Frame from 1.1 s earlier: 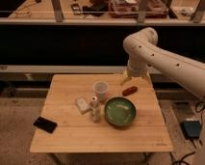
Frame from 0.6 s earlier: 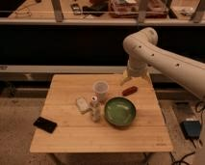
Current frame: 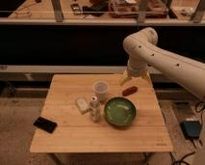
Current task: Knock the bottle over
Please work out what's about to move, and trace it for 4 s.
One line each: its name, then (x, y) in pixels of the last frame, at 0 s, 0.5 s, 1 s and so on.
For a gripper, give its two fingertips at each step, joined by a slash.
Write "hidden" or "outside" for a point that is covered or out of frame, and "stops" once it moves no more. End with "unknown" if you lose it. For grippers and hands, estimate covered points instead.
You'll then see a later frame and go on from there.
clear plastic bottle: (95, 110) (95, 110) (95, 110) (95, 110) (95, 110) (95, 110) (96, 110) (99, 108) (98, 101)
robot's right gripper: (147, 82)/(123, 85) (147, 82)/(123, 85) (140, 91)/(123, 93) (128, 105)/(125, 105) (117, 115)/(116, 115) (96, 119)/(94, 119) (77, 114)/(74, 116) (92, 106)/(91, 106) (107, 91)/(105, 92)

